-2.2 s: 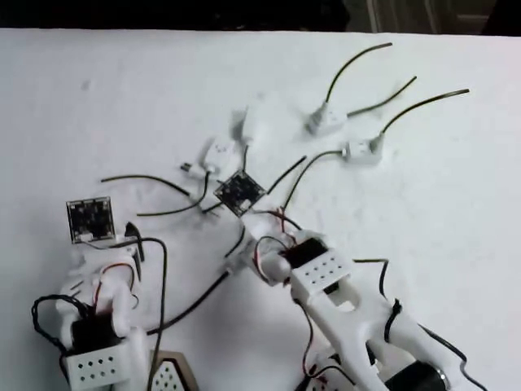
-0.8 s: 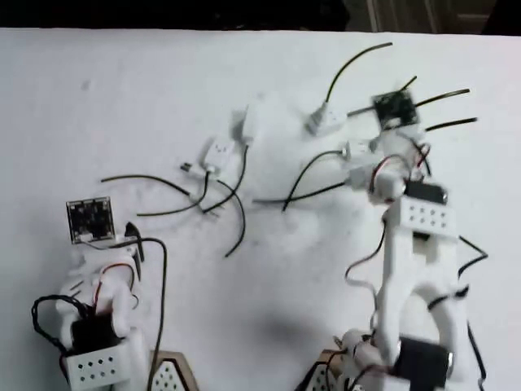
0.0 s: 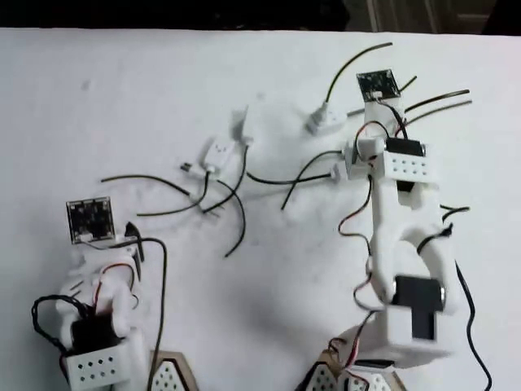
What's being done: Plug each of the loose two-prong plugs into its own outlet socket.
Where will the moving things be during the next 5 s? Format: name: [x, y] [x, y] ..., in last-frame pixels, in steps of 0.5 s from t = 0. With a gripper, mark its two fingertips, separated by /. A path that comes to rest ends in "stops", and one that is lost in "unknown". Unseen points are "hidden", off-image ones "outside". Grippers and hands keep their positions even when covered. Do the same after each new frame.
white socket with black cord: [252, 125] [252, 125] hidden hidden hidden hidden hidden hidden hidden hidden [238, 140]
right gripper: [358, 165]/[383, 161] [285, 167]/[309, 158] [246, 158]/[269, 150] [242, 151]/[267, 143] [237, 142]/[262, 134] [233, 145]/[258, 136] [230, 149]/[254, 139] [227, 151]/[250, 141] [230, 143]/[252, 136] [234, 140]/[251, 135] [251, 143]/[268, 137]

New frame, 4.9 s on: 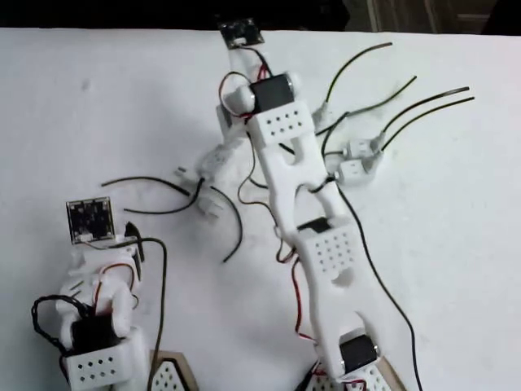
white socket with black cord: [238, 140] hidden [285, 243] [272, 267] [264, 282] [264, 282] [264, 282] [264, 282] [252, 282] [238, 282] [213, 272]
left gripper: [130, 222]/[121, 227] [130, 222]/[121, 227] [130, 222]/[121, 227] [130, 222]/[121, 227] [140, 221]/[131, 225] [166, 219]/[155, 222] [208, 228]/[195, 228] [294, 259]/[238, 258] [293, 268]/[239, 265] [267, 271]/[230, 264] [238, 268]/[212, 257]
right gripper: [243, 135]/[260, 130] [282, 172]/[299, 165] [288, 238]/[304, 228] [282, 238]/[301, 226] [299, 239]/[320, 228] [341, 236]/[361, 233] [366, 229]/[385, 229] [380, 227]/[398, 229] stops

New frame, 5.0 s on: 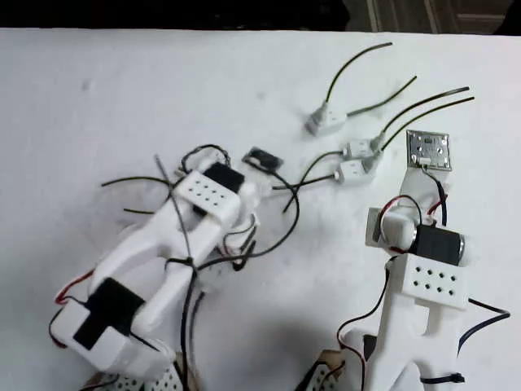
white socket with black cord: [213, 272] hidden hidden [225, 275] [231, 275] stops
white socket with black cord: [215, 162] [215, 162] [215, 162] [215, 162] [215, 162] [215, 162] [215, 162] [215, 162] [215, 162] [219, 164] [229, 168]
white two-prong plug with black cord: [191, 176] [191, 176] [191, 176] [191, 176] [191, 176] [191, 176] [191, 176] [191, 176] [191, 176] [202, 179] [227, 187]
left gripper: [238, 268]/[212, 257] [225, 269]/[209, 254] [222, 271]/[209, 254] [230, 276]/[213, 258] [220, 247]/[205, 245] [187, 231]/[176, 234] [169, 235]/[160, 238] [162, 243]/[153, 246] [163, 251]/[153, 254] [162, 257]/[153, 258] [159, 257]/[149, 259]
right gripper: [382, 226]/[401, 230] [382, 226]/[401, 230] [382, 226]/[401, 230] [382, 226]/[401, 230] [382, 226]/[401, 230] [358, 226]/[376, 225] [291, 217]/[310, 210] [243, 212]/[262, 200] [236, 216]/[252, 204] [244, 217]/[259, 207] [277, 215]/[288, 206]

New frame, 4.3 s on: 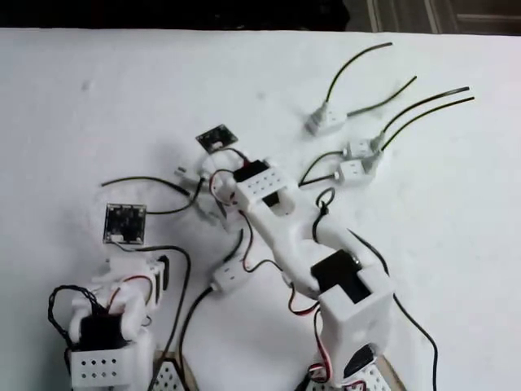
white socket with black cord: [215, 162] [225, 166] [236, 170] [240, 174] [239, 177] [245, 177] stops
white two-prong plug with black cord: [191, 176] [217, 184] [243, 192] [263, 205] [274, 223] [280, 226] hidden hidden hidden hidden hidden
right gripper: [231, 218]/[247, 207] [264, 216]/[276, 207] [296, 214]/[306, 206] [319, 225]/[327, 218] [327, 252]/[335, 245] [335, 263]/[344, 256] [313, 264]/[324, 255] [290, 265]/[303, 255] [277, 256]/[292, 245] [278, 240]/[294, 230] [279, 234]/[293, 225]

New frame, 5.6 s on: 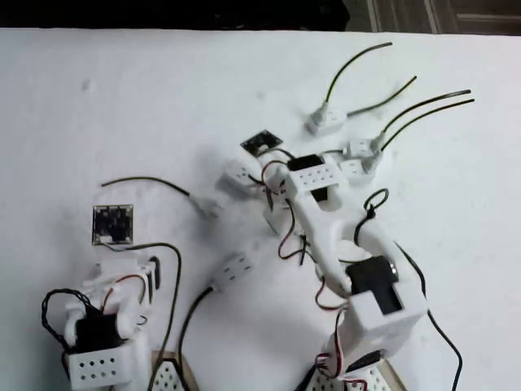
white socket with black cord: [243, 177] [236, 171] hidden hidden hidden [296, 211] hidden hidden hidden hidden hidden
white two-prong plug with black cord: hidden hidden hidden [272, 167] [269, 180] [263, 202] [261, 211] stops
right gripper: [282, 226]/[292, 218] [281, 218]/[290, 212] [277, 206]/[286, 200] [273, 194]/[283, 189] [286, 201]/[299, 195] [310, 221]/[329, 213] [299, 236]/[319, 226] [272, 247]/[290, 234] [272, 249]/[288, 237] [274, 248]/[288, 238] [278, 249]/[289, 240]

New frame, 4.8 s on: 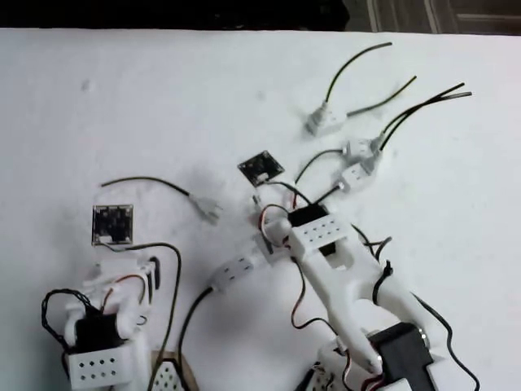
white two-prong plug with black cord: [263, 212] hidden hidden hidden hidden hidden [293, 264] [294, 263] [293, 264] [294, 265] hidden
right gripper: [276, 248]/[288, 238] [281, 251]/[291, 243] [291, 248]/[299, 240] [311, 237]/[320, 232] [318, 236]/[331, 232] [293, 229]/[311, 224] [270, 202]/[290, 194] [282, 217]/[297, 203] [308, 239]/[312, 219] [302, 271]/[296, 251] [297, 277]/[287, 260]

